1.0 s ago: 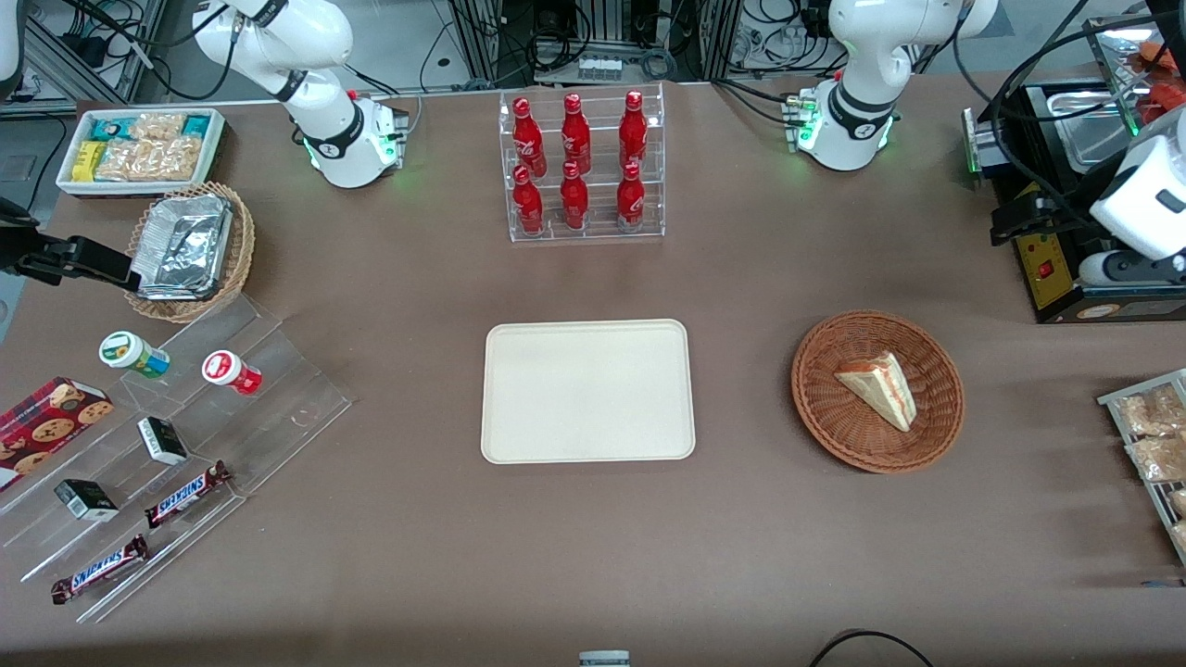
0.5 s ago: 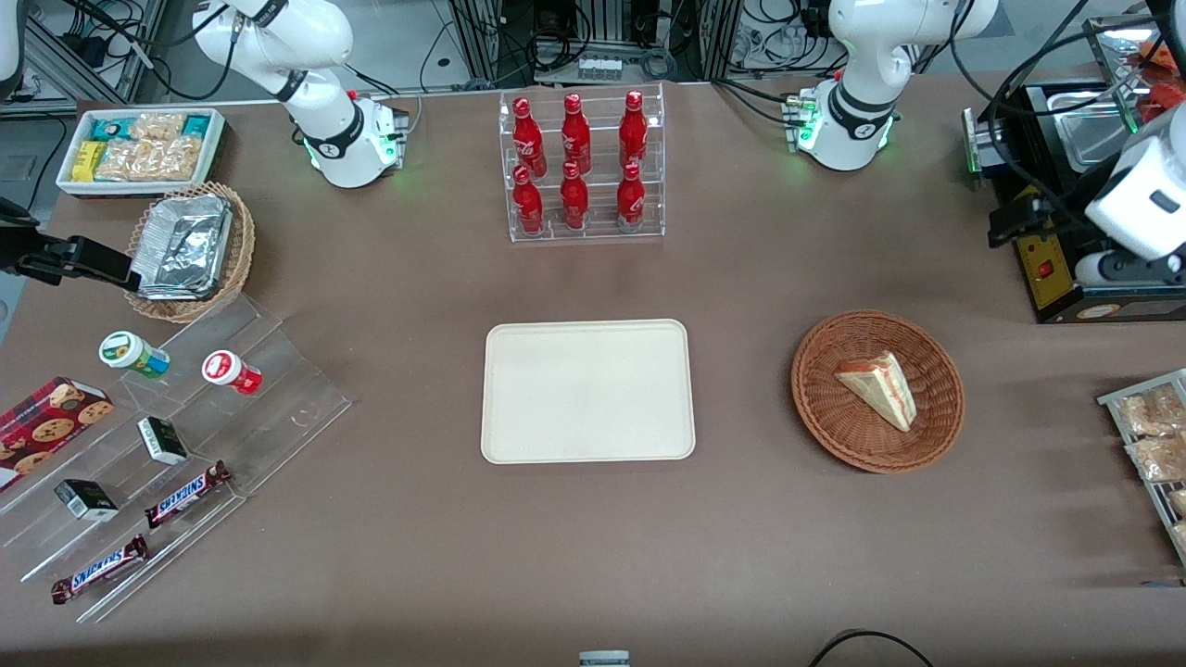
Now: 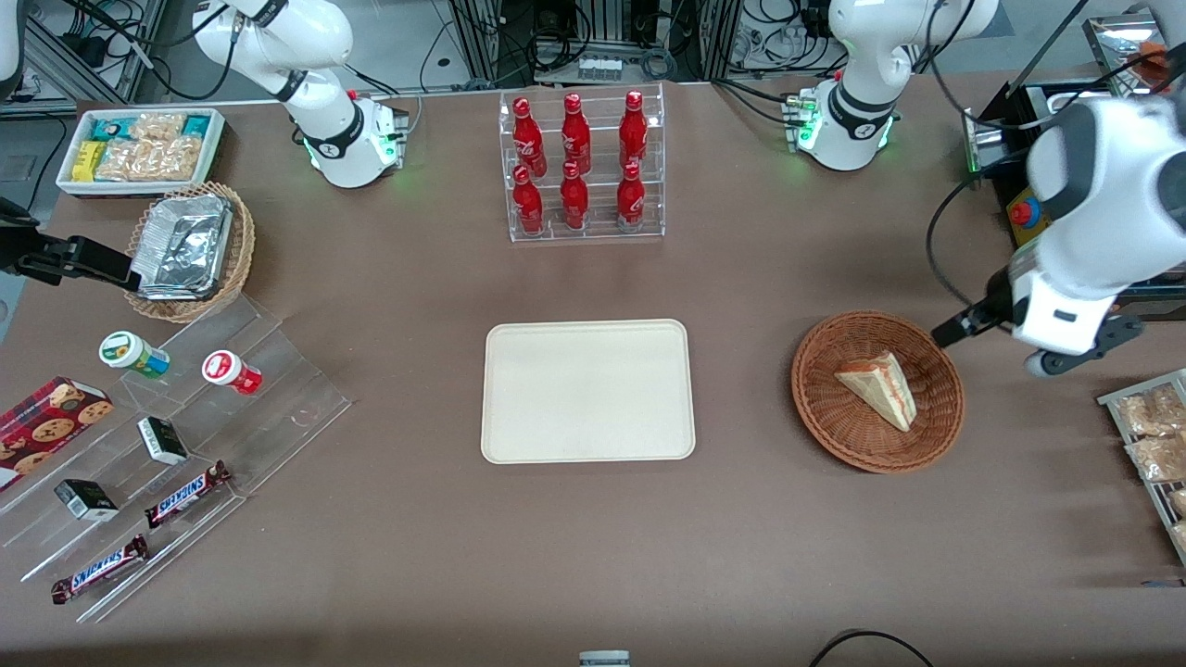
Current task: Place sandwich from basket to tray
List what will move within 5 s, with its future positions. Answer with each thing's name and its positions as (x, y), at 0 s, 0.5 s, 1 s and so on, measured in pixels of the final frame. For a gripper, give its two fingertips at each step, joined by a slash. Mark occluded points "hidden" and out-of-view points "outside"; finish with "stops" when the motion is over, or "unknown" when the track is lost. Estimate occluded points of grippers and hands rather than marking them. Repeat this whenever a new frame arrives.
triangular sandwich: (880, 389) (880, 389) (880, 389) (883, 387) (895, 376) (790, 324) (638, 325) (595, 376) (585, 383) stops
gripper: (941, 338)/(994, 312) (890, 369)/(924, 335) (866, 380)/(898, 348) (872, 383)/(887, 365) (891, 360)/(898, 353) (776, 281)/(786, 278) (632, 283)/(642, 282) (591, 338)/(600, 338) (579, 355)/(587, 354) (571, 366)/(599, 363) (608, 346)/(666, 328)

